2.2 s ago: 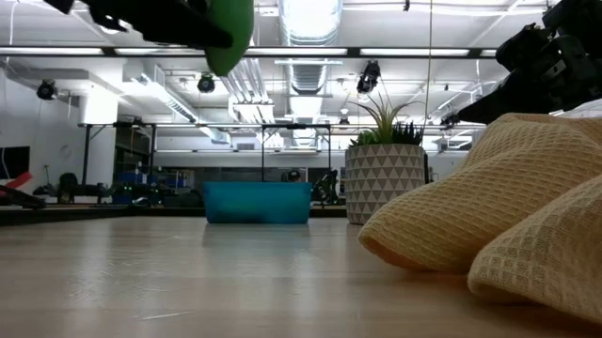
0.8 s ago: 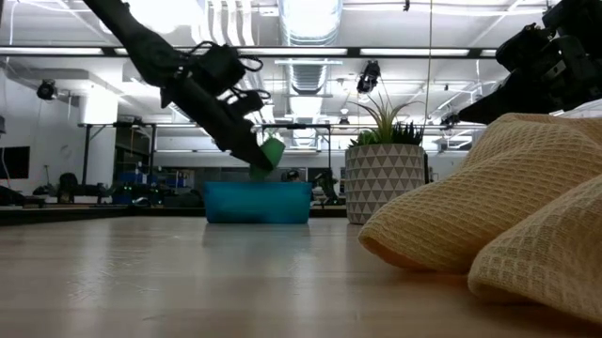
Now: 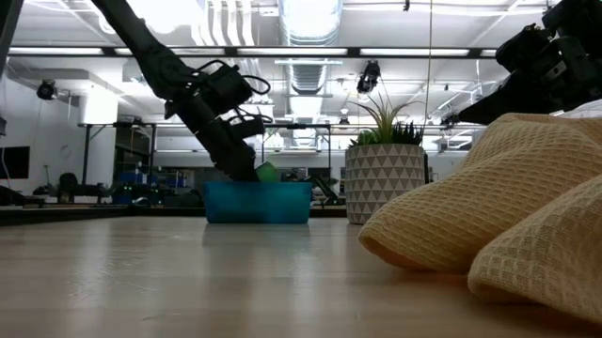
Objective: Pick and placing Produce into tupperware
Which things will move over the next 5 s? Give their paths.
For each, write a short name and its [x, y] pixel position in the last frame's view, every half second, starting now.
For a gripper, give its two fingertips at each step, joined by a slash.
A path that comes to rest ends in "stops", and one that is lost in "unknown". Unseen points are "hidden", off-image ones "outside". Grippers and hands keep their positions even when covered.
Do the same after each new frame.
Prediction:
oblong green toy vegetable: [262, 182] [262, 187] [262, 187] [262, 193] [263, 199] stops
robot's left gripper: [256, 185]/[259, 188] [255, 191]/[259, 195] [255, 190]/[260, 194] [251, 190]/[259, 194] [264, 155]/[270, 156] [258, 37]/[252, 24] outside outside [63, 50]/outside outside outside

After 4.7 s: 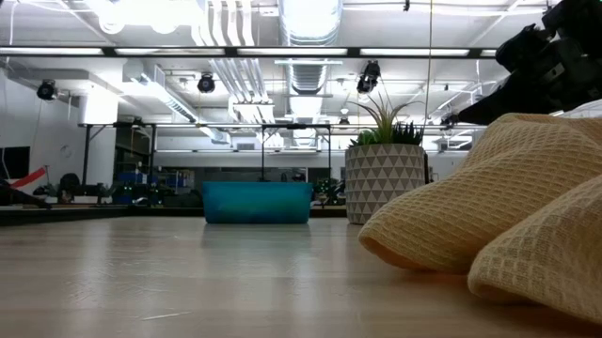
round light green toy vegetable: hidden hidden hidden hidden hidden hidden hidden hidden [87, 56] [168, 57] [232, 95]
robot's left gripper: outside outside outside outside outside outside outside outside outside [192, 72]/[182, 74] [252, 102]/[251, 101]
robot's right gripper: [459, 118]/[459, 118] [458, 119]/[458, 119] [458, 119]/[458, 119] [458, 120]/[458, 120] [458, 120]/[458, 120] [458, 120]/[458, 120] [458, 120]/[458, 120] [458, 120]/[458, 120] [458, 120]/[458, 120] [458, 120]/[458, 121] [462, 130]/[462, 130]

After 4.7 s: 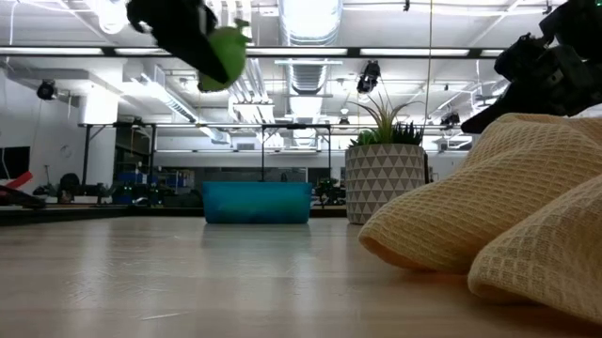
round light green toy vegetable: [222, 58] [238, 119] [248, 167] [247, 185] [245, 188] [243, 192] stops
robot's left gripper: [229, 74]/[224, 74] [252, 128]/[252, 128] [246, 180]/[246, 182] [244, 188]/[245, 190] [241, 188]/[243, 189] [243, 180]/[245, 182] [280, 65]/[273, 55] [245, 25]/[232, 15] [181, 18]/[165, 5] [161, 40]/[160, 39] [162, 73]/[162, 73]

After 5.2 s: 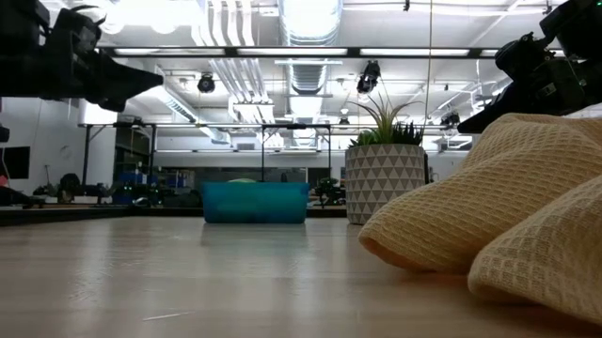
robot's left gripper: [161, 84]/[161, 84] [157, 88]/[157, 88] [156, 92]/[156, 92] [158, 106]/[158, 106] [153, 102]/[153, 102] [147, 97]/[147, 97] [149, 94]/[149, 94] [149, 89]/[149, 89] stops
robot's right gripper: [458, 130]/[458, 130] [458, 130]/[458, 130] [455, 123]/[455, 123] [466, 76]/[466, 76] [480, 72]/[480, 72] [481, 87]/[481, 87] stops

